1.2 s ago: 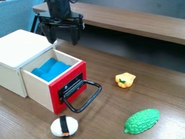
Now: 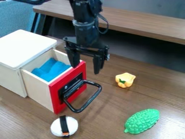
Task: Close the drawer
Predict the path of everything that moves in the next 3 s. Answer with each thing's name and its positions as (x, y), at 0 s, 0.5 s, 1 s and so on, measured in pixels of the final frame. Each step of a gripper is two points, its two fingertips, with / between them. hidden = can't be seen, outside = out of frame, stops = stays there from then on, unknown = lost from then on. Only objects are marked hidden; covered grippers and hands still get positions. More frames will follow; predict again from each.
wooden drawer with red front and black handle: (55, 80) (55, 80) (55, 80) (49, 77) (43, 73) (38, 71) (32, 68)
blue cloth: (51, 70) (51, 70) (51, 70) (44, 67) (40, 64) hidden hidden
black robot gripper: (74, 68)/(96, 74) (74, 74)/(95, 80) (74, 81)/(94, 87) (65, 83)/(84, 90) (56, 83)/(75, 89) (50, 78)/(68, 84) (43, 73)/(61, 79)

